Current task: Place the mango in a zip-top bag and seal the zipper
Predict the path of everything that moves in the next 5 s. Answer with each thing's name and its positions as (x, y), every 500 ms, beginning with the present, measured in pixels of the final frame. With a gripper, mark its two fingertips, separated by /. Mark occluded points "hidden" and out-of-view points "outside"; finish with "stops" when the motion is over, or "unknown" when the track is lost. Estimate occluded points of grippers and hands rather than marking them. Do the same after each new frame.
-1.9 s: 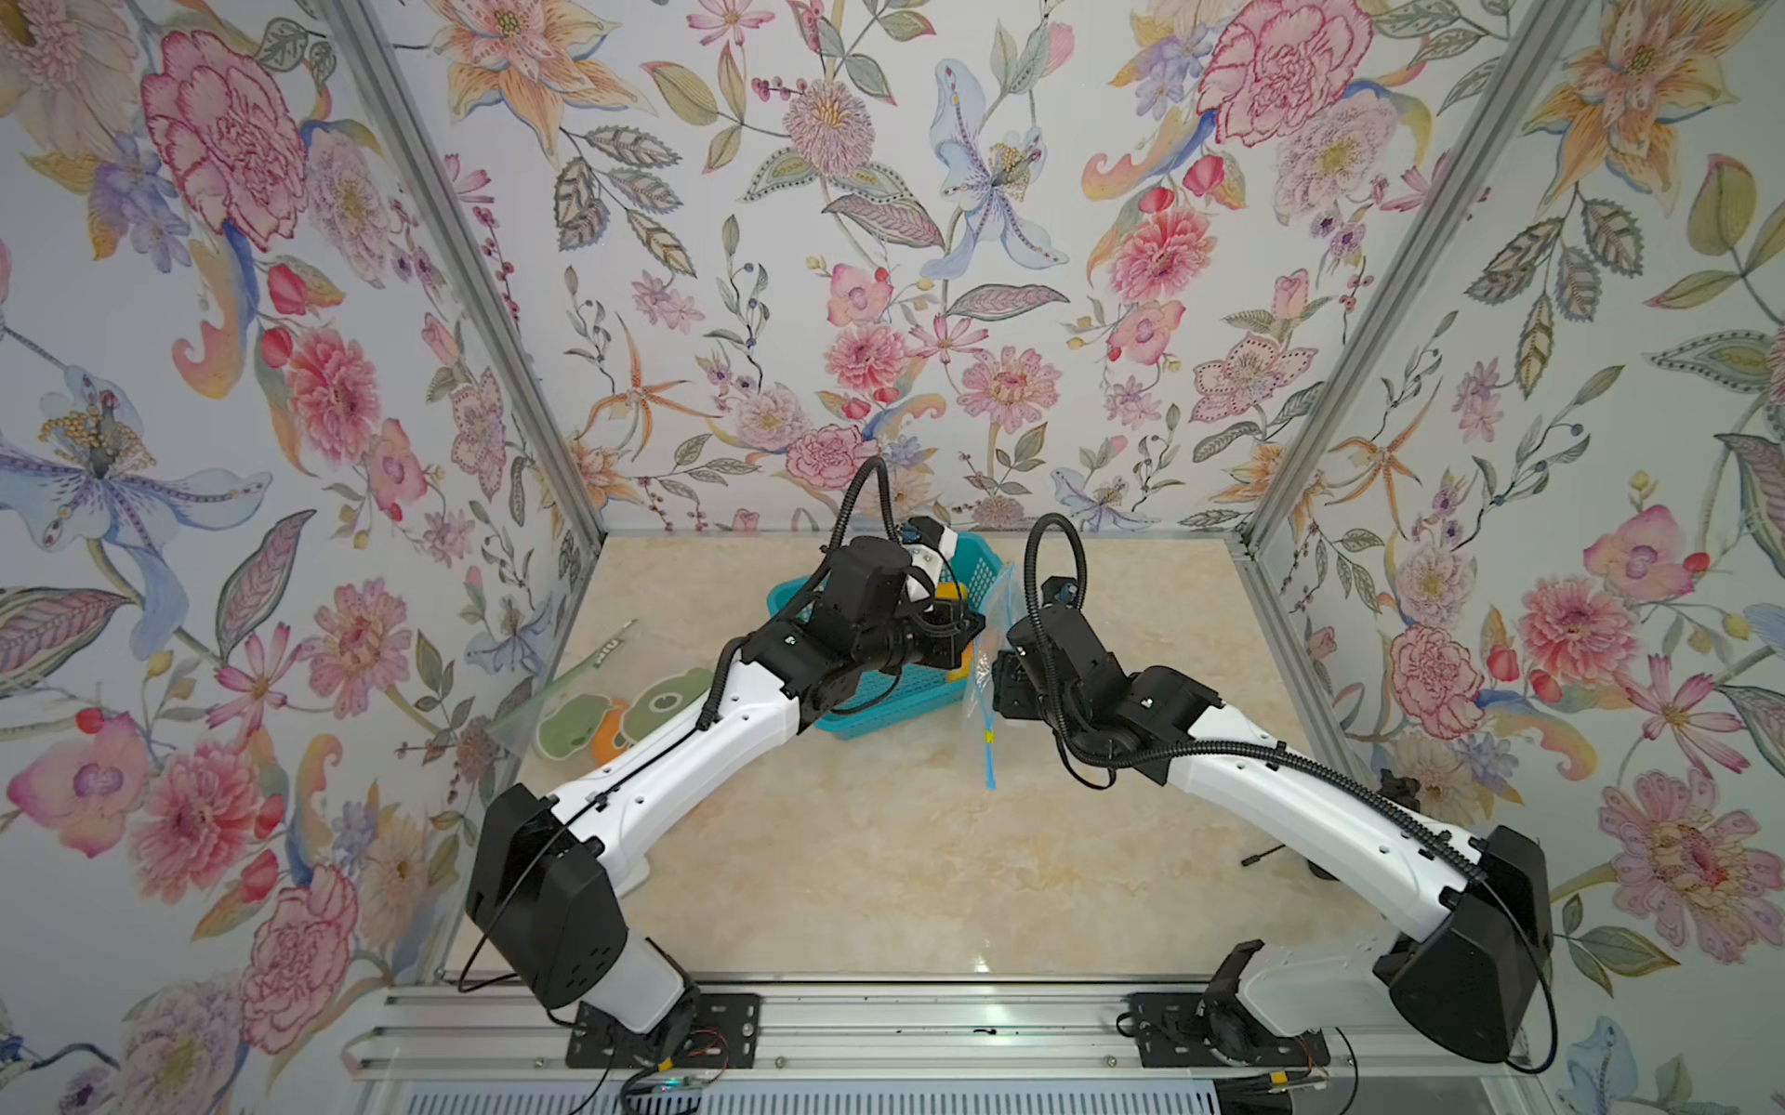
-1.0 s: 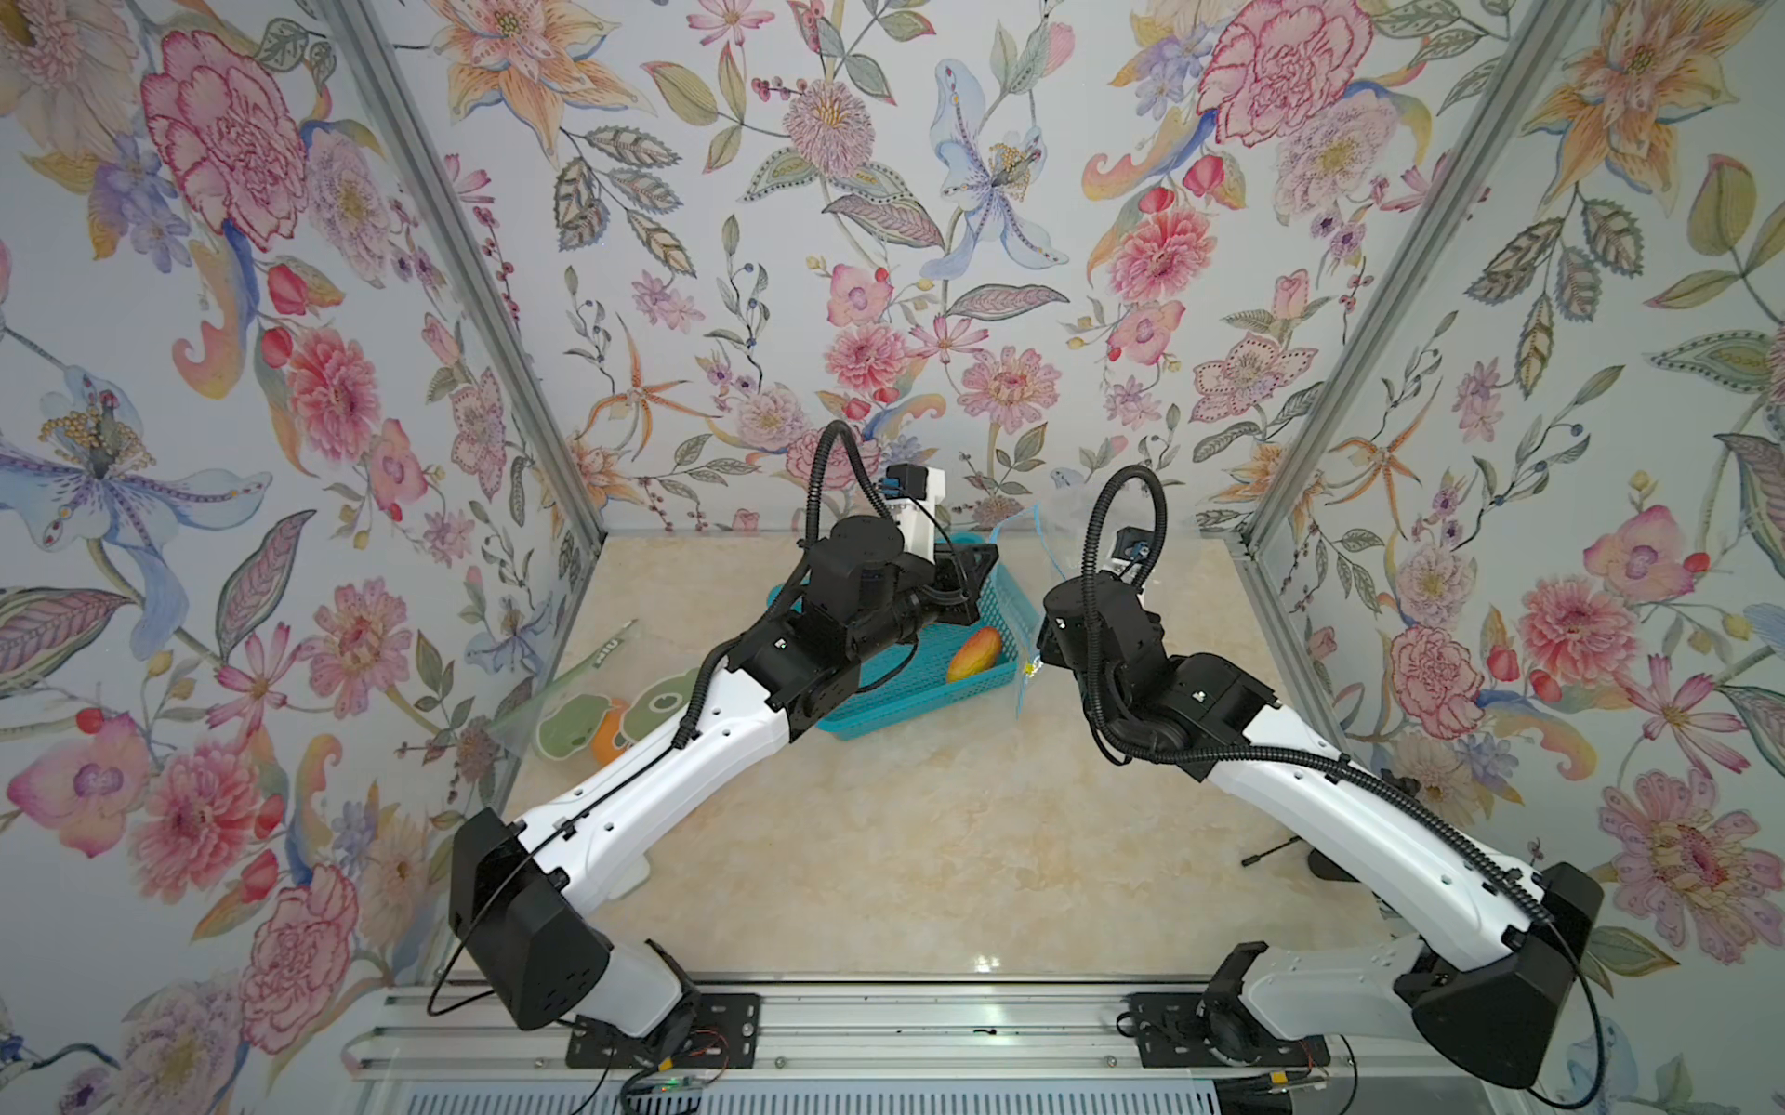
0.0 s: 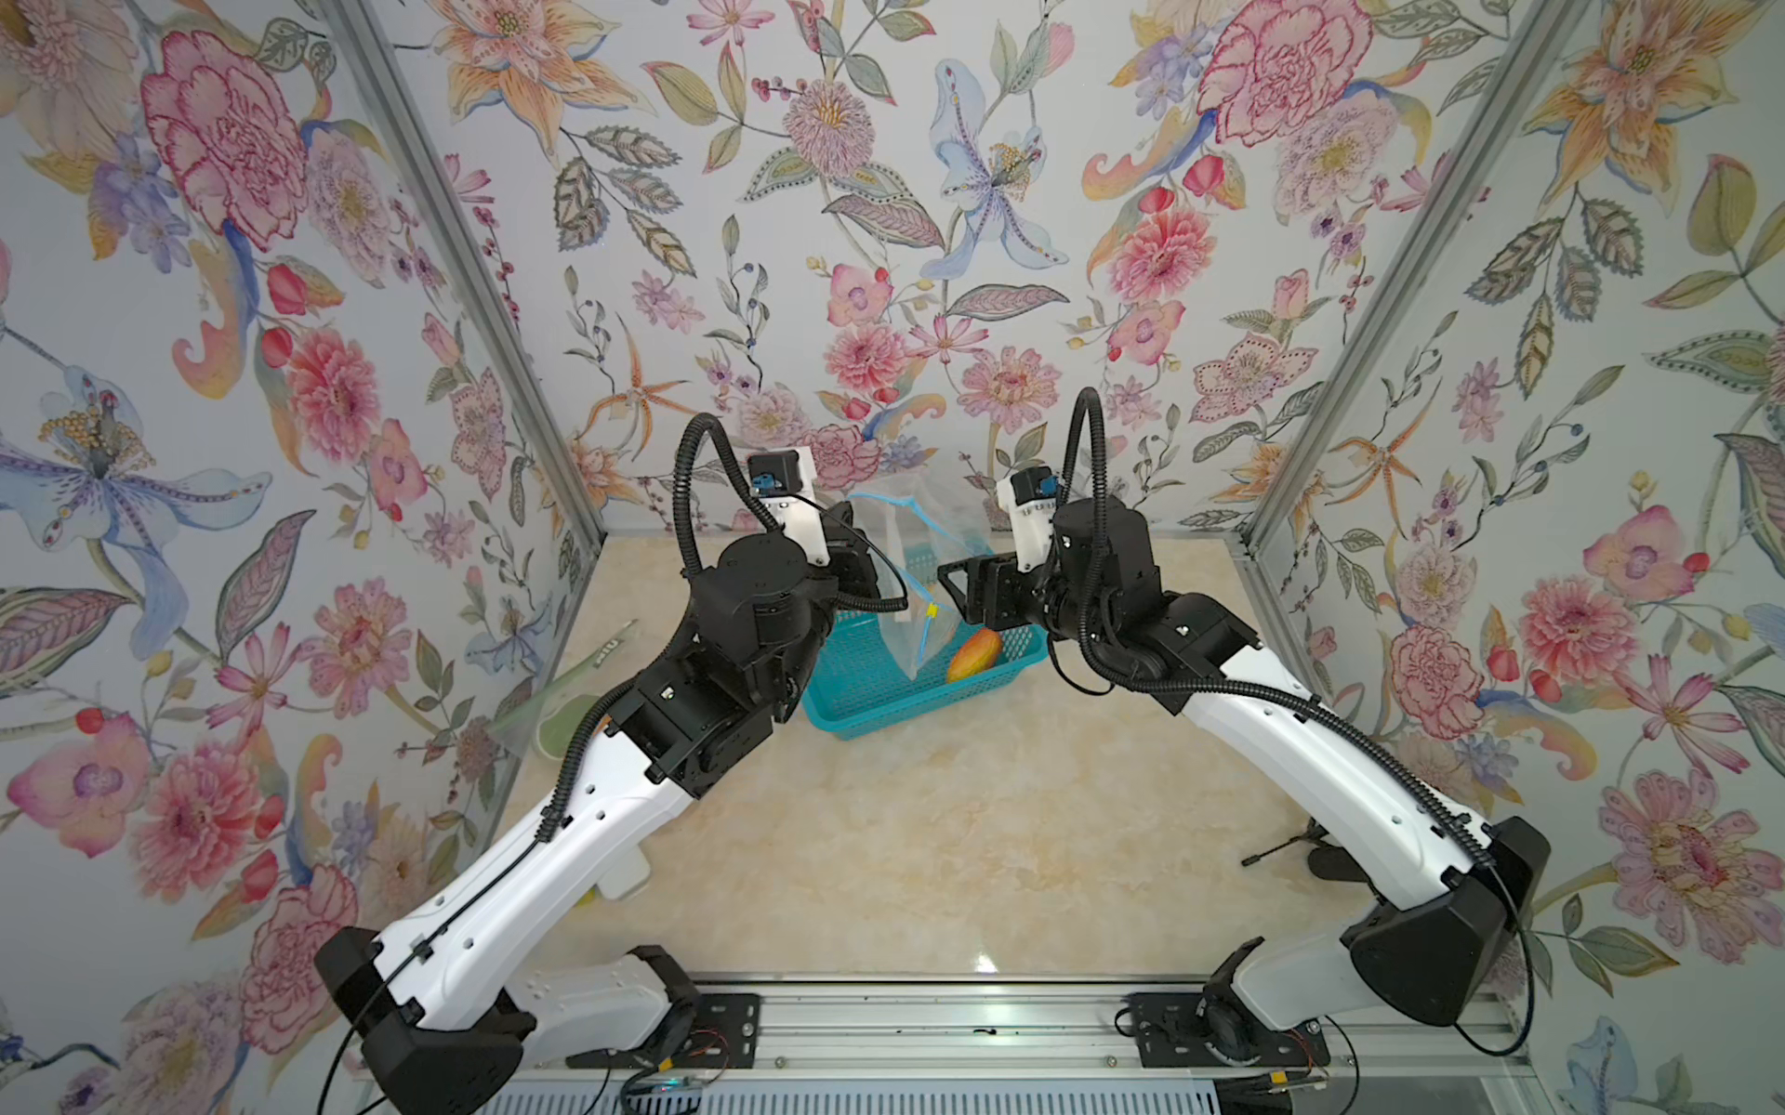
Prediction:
clear zip-top bag with blue zipper: (915, 571) (865, 571) hidden hidden hidden (764, 594) (839, 638) (865, 636) stops
red-orange mango: (973, 655) (973, 655) (973, 655) (973, 655) (1013, 671) (1094, 746) (1107, 772) (1107, 772) (1101, 776) (1078, 764) (1061, 748)
yellow mango: (932, 602) (932, 602) (932, 602) (932, 602) (982, 612) (1062, 667) (1090, 683) (1090, 683) (1091, 689) (1096, 691) hidden
teal plastic basket: (912, 636) (912, 636) (912, 636) (909, 636) (959, 636) (1034, 684) (1057, 700) stops
robot's left gripper: (848, 508)/(849, 508) (795, 462)/(796, 462) (741, 447)/(742, 447) (708, 453)/(709, 453) (712, 463)/(713, 463) (781, 500)/(781, 500) (865, 576)/(866, 576) (885, 580)/(886, 580) stops
robot's right gripper: (945, 571)/(994, 563) (955, 549)/(995, 542) (1016, 562)/(1069, 570) (1021, 619)/(1060, 620) (1076, 666)/(1087, 667) (1157, 741)/(1173, 745) (1168, 744)/(1222, 760) (1100, 725)/(1163, 747) (1087, 751)/(1149, 778) (1065, 740)/(1121, 764) (1054, 703)/(1106, 726)

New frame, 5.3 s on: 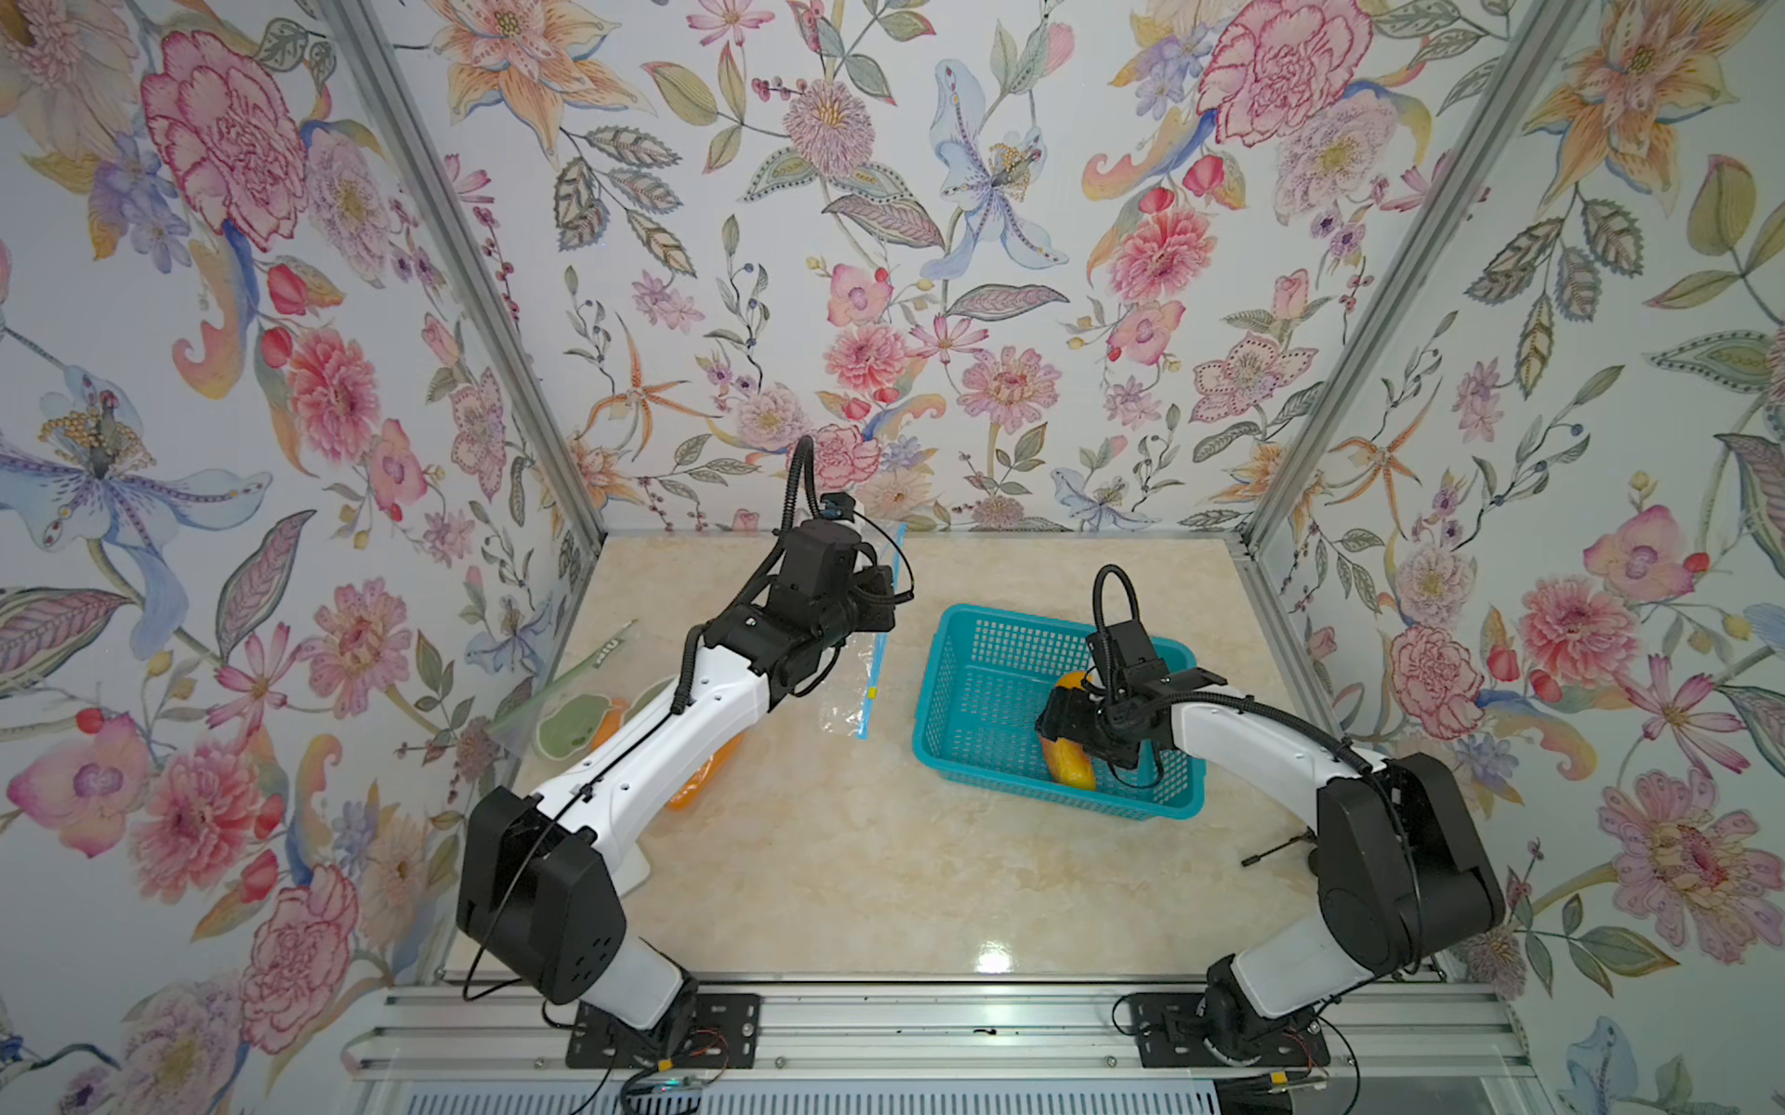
clear zip-top bag with blue zipper: (859, 641) (865, 636) (867, 633) (897, 647) (926, 661) (943, 663) (952, 666) (959, 662) (971, 641) (985, 609) (978, 605)
red-orange mango: (1065, 753) (1063, 753) (1046, 722) (1009, 713) (972, 704) (999, 705) (1007, 703) (1003, 693) (1004, 669) (1008, 637) (998, 647)
robot's left gripper: (879, 580)/(880, 580) (880, 578)/(881, 578) (885, 573)/(885, 573) (910, 586)/(911, 586) (961, 613)/(962, 613) (990, 624)/(990, 625) (1001, 636)/(1002, 637) (1002, 638)/(1002, 638) (1009, 638)/(1010, 638) (1018, 622)/(1018, 622) (1013, 592)/(1013, 593)
robot's right gripper: (1041, 727)/(1092, 747) (1039, 751)/(1089, 768) (1035, 727)/(1054, 731) (960, 698)/(975, 698) (951, 712)/(964, 713) (989, 711)/(1002, 716) (997, 705)/(1009, 711) (990, 700)/(1003, 707) (987, 668)/(999, 676) (990, 634)/(1002, 643) (975, 613)/(999, 623)

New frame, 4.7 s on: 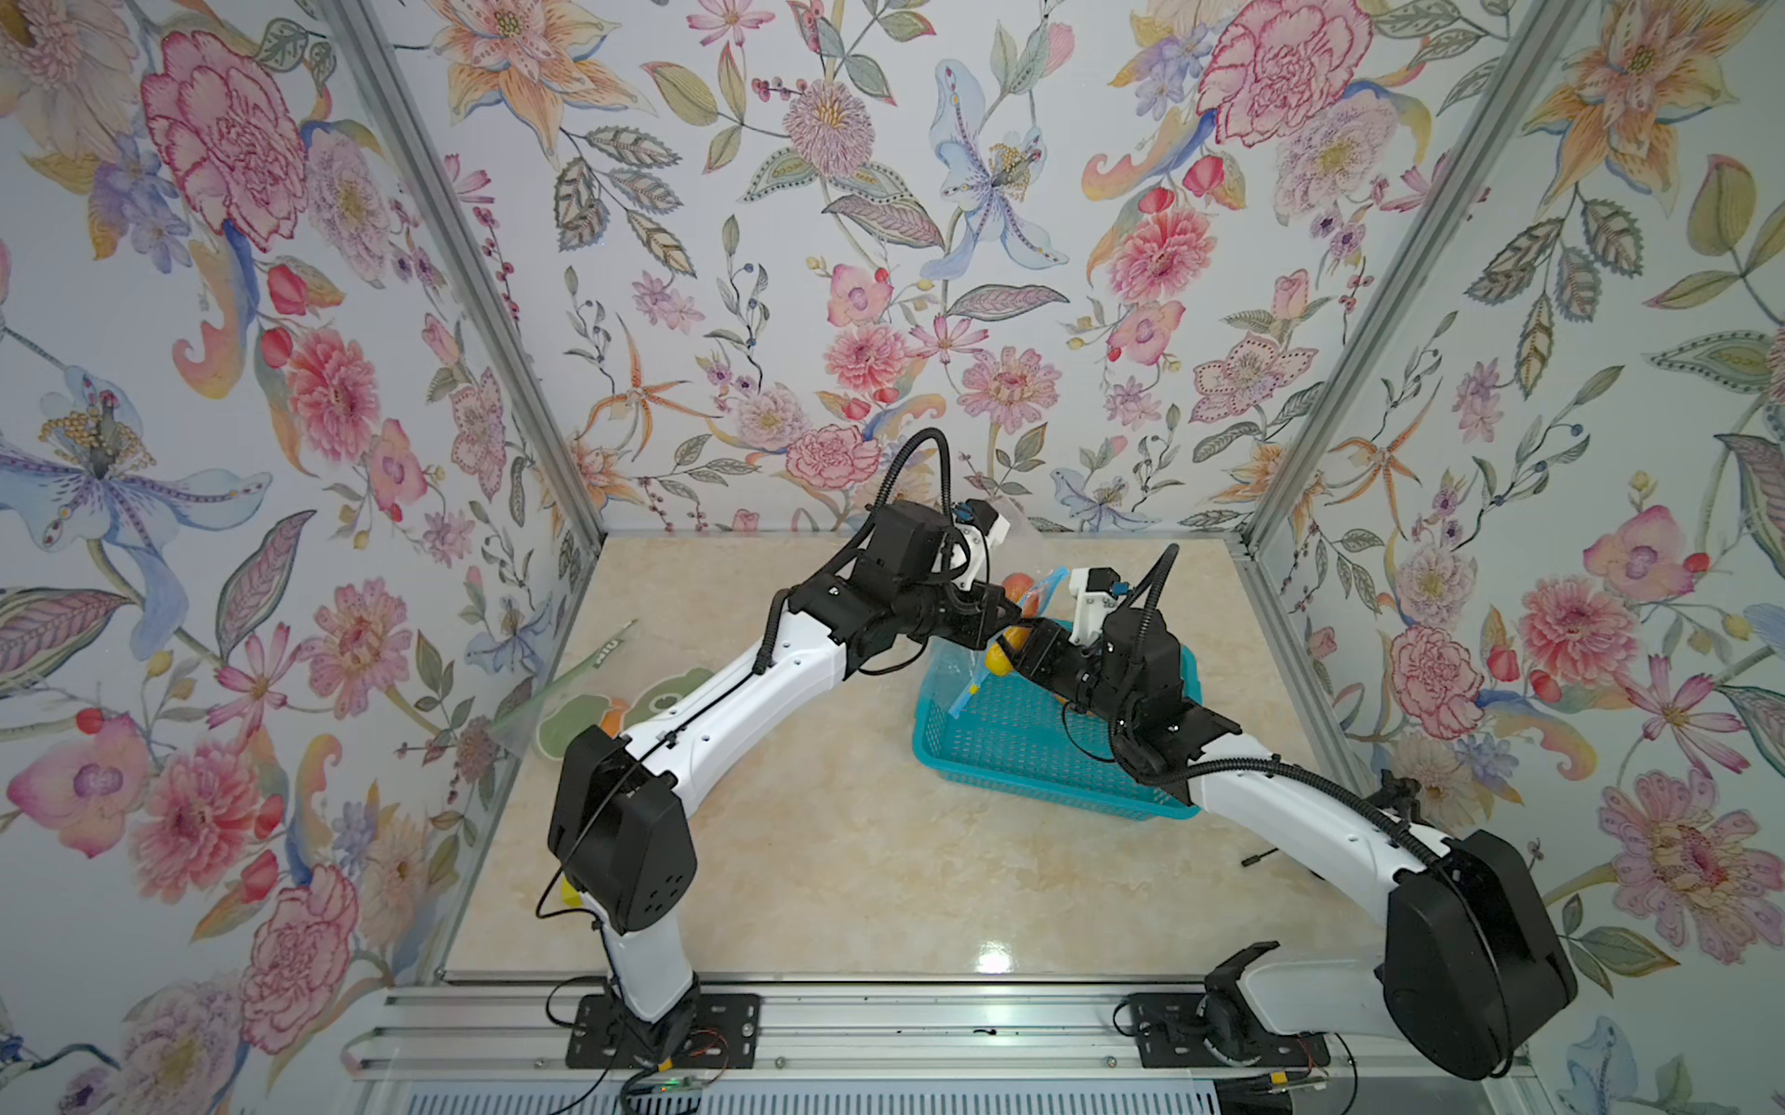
clear zip-top bag with blue zipper: (990, 597) (970, 610) (951, 615) (933, 614) (926, 616) (922, 619) (919, 612) (919, 574) (910, 575) (916, 573) (922, 559)
red-orange mango: (1010, 624) (990, 662) (987, 699) (994, 730) (985, 730) (981, 727) (981, 711) (1005, 633) (1001, 556) (971, 542) (961, 536)
robot's left gripper: (1019, 615)/(1020, 615) (1001, 582)/(1002, 582) (979, 571)/(980, 570) (954, 574)/(954, 574) (949, 575)/(950, 575) (946, 578)/(946, 578) (940, 578)/(941, 578) (925, 503)/(926, 503) stops
robot's right gripper: (994, 624)/(1008, 632) (960, 615)/(994, 625) (984, 622)/(1000, 625) (1017, 687)/(1054, 696) (989, 732)/(1037, 749) (977, 697)/(1017, 721) (982, 699)/(990, 704) (1012, 595)/(1021, 596) (1012, 523)/(1024, 520) (984, 516)/(996, 511) (972, 517)/(984, 513)

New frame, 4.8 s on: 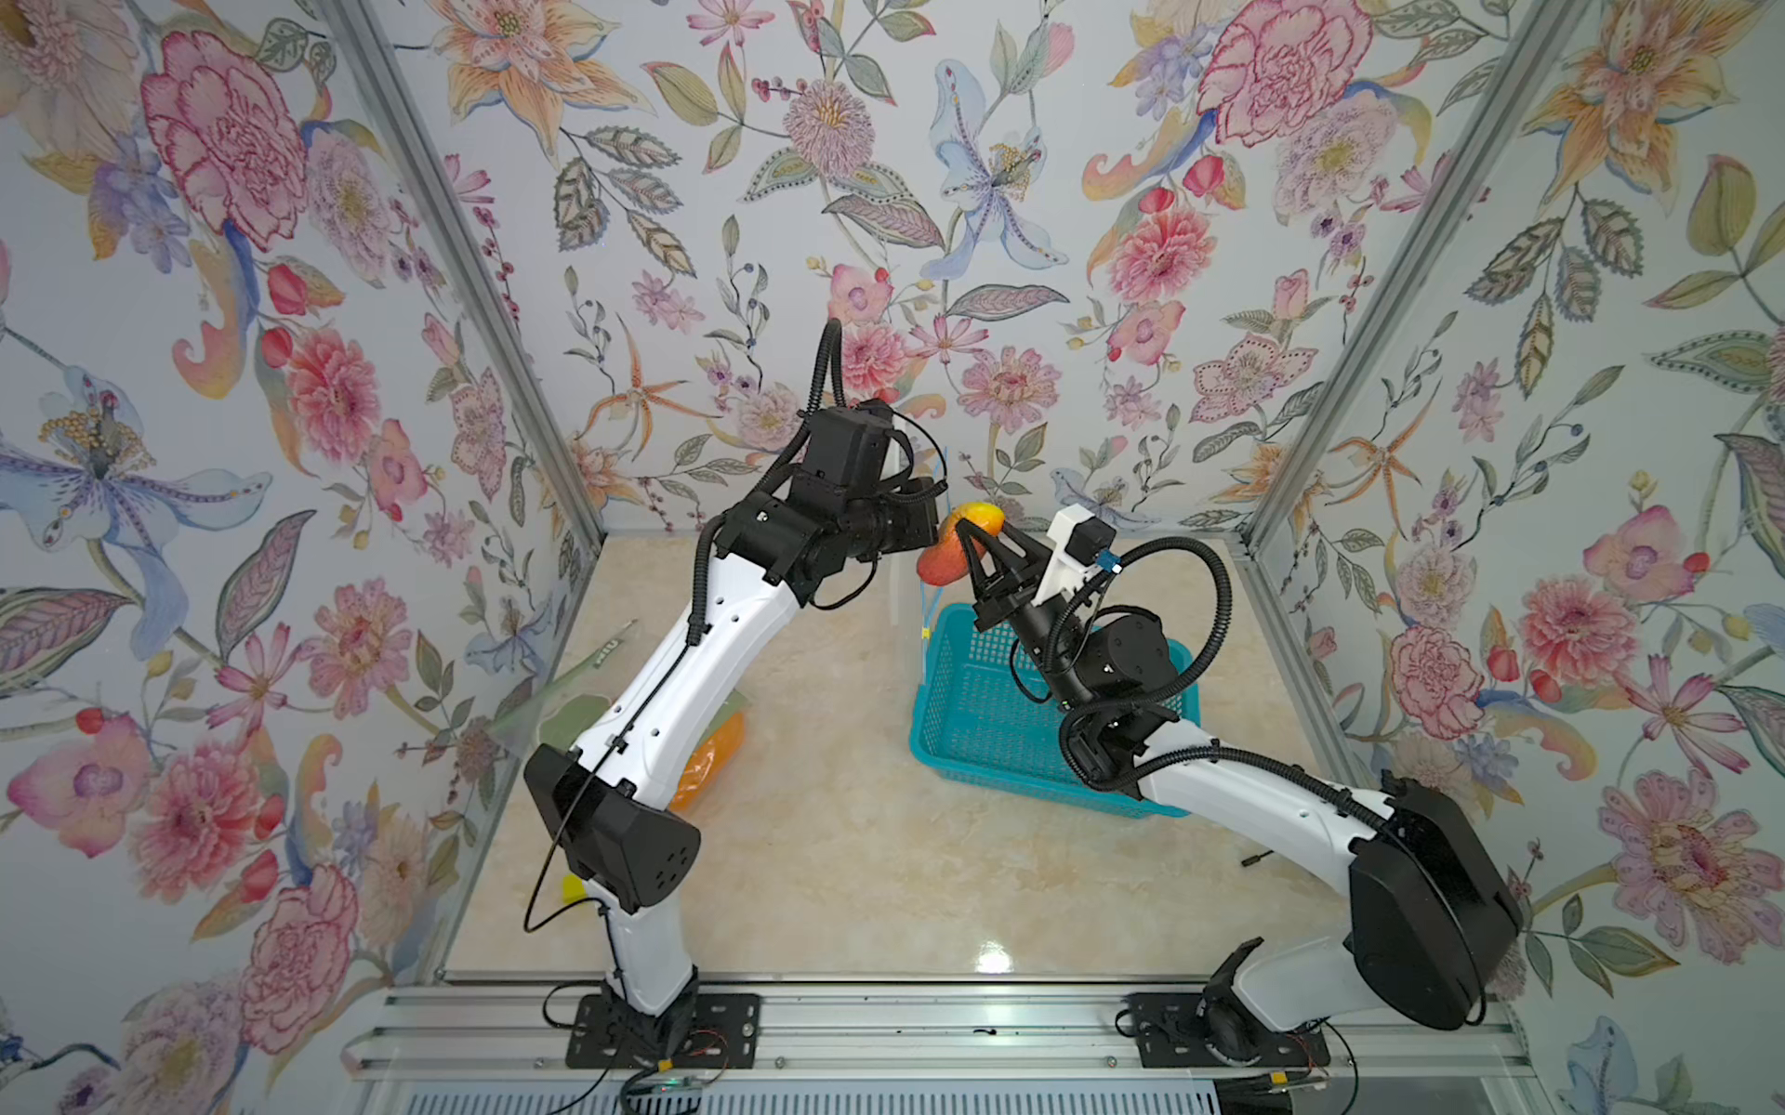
red-orange mango: (959, 544) (963, 526) (968, 515) (967, 510) (952, 534) (930, 581) (909, 634) (901, 655) stops
robot's right gripper: (970, 520)/(982, 515) (977, 502)/(990, 497) (975, 495)/(989, 490) (969, 486)/(982, 482) (942, 512)/(956, 508) (932, 539)/(969, 528) (971, 561)/(1018, 555) (1085, 661)/(1141, 659) (1056, 684)/(1105, 660) (1052, 699)/(1092, 672) (1054, 702)/(1094, 672)

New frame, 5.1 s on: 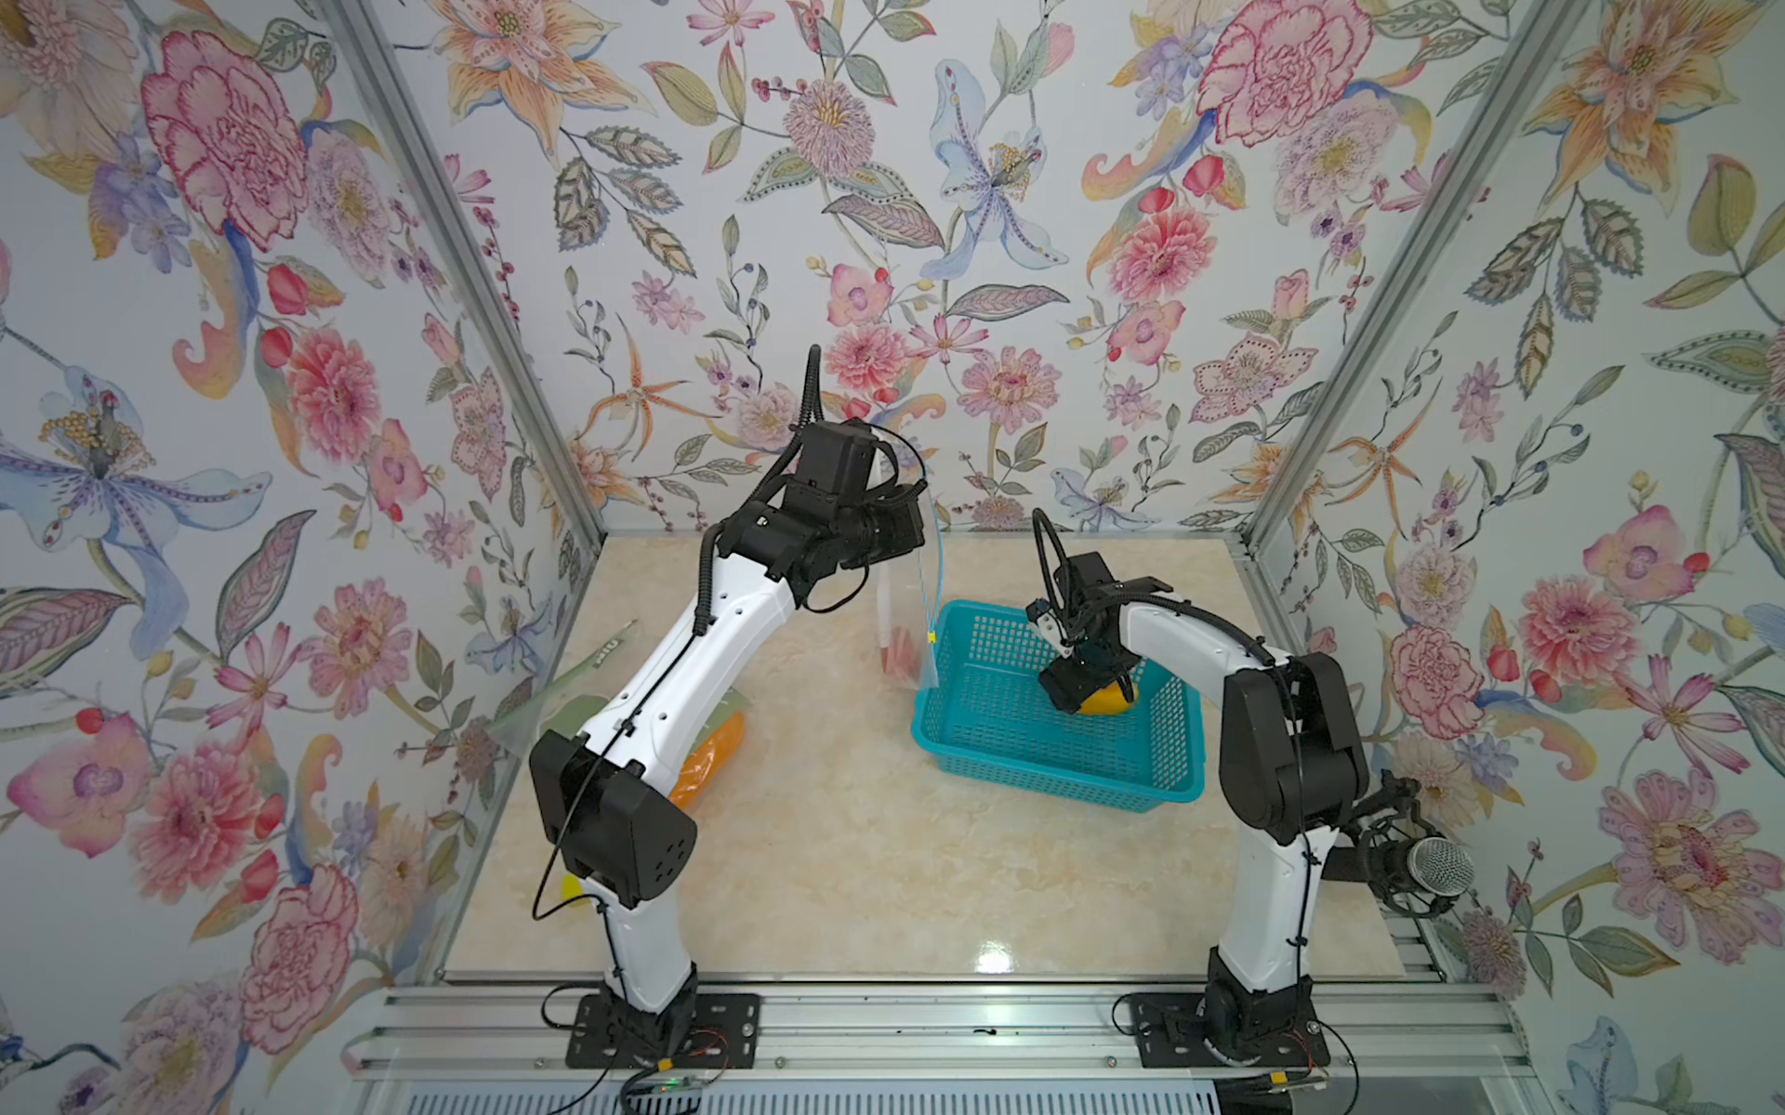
red-orange mango: (901, 655) (898, 652) (898, 657) (898, 658) (898, 658) (900, 658) (903, 640) (900, 641) (895, 643) (880, 644) (860, 640)
yellow mango: (1102, 694) (1102, 715) (1099, 709) (1089, 596) (1005, 572) (963, 542) (945, 544) (943, 543) (937, 542) (929, 546) (917, 560)
robot's right gripper: (1059, 703)/(1100, 672) (1066, 727)/(1106, 692) (1065, 702)/(1092, 681) (1069, 610)/(1102, 596) (998, 557)/(1025, 549) (948, 524)/(970, 510) (931, 540)/(952, 525) (938, 535)/(960, 521) (926, 533)/(952, 521) (908, 546)/(938, 535) (890, 560)/(923, 545)

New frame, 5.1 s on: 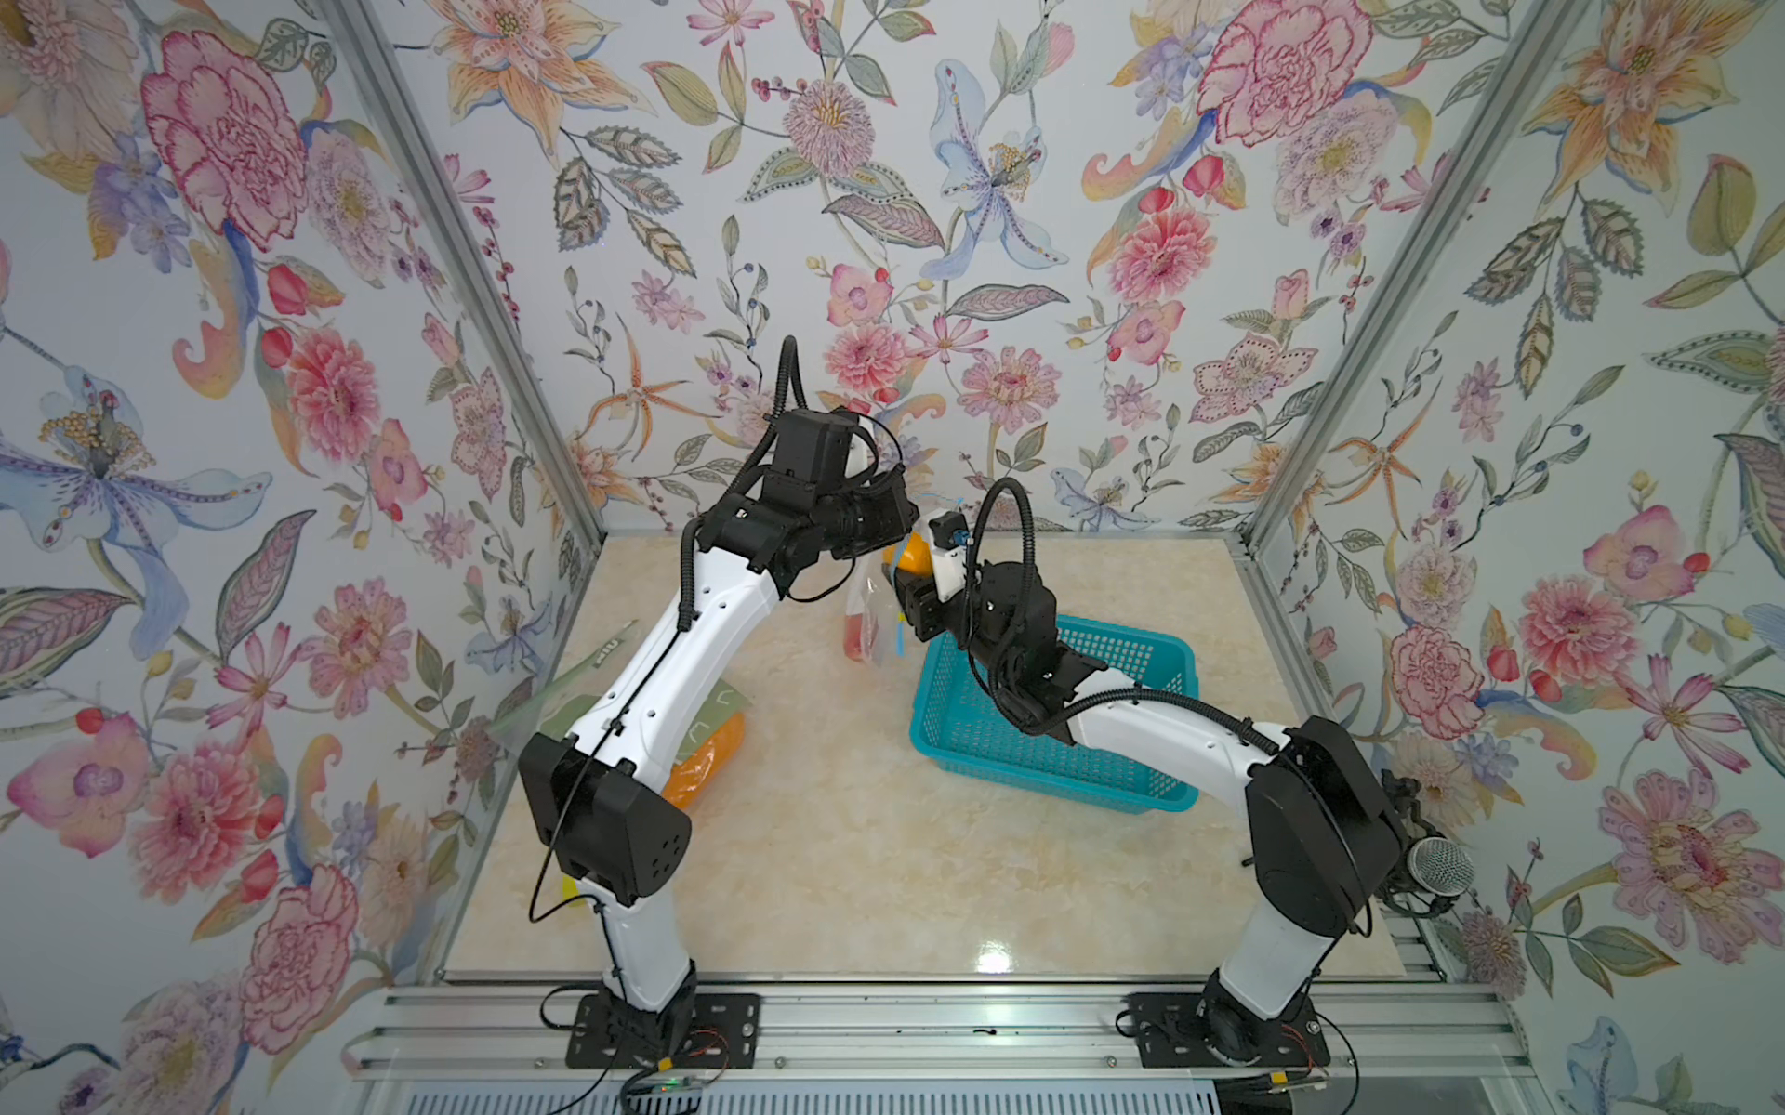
clear zip-top bag with blue zipper: (881, 574) (879, 585) (887, 591) (905, 586) (875, 592) (874, 617) (893, 617) (918, 605) stops
red-orange mango: (859, 636) (870, 649) (870, 655) (890, 650) (857, 657) (862, 672) (865, 667) stops
yellow mango: (912, 566) (873, 630) (890, 636) (910, 625) (895, 630) (895, 650) stops
robot's left gripper: (917, 512)/(918, 512) (916, 522)/(916, 522) (903, 520)/(904, 520) (885, 510)/(885, 511) (864, 517)/(864, 518) (872, 561)/(872, 562) (868, 546)/(889, 577) (781, 572)/(836, 615) (807, 611)/(839, 644) (819, 598)/(833, 614) (824, 610)/(826, 610)
robot's right gripper: (889, 564)/(922, 548) (887, 545)/(943, 521) (922, 558)/(977, 533) (1028, 534)/(1076, 509) (979, 574)/(1012, 521) (923, 607)/(940, 536) (915, 556)/(915, 554) (997, 544)/(998, 542) (1003, 538)/(1004, 537) (1002, 539)/(1004, 537) (996, 551)/(1010, 526)

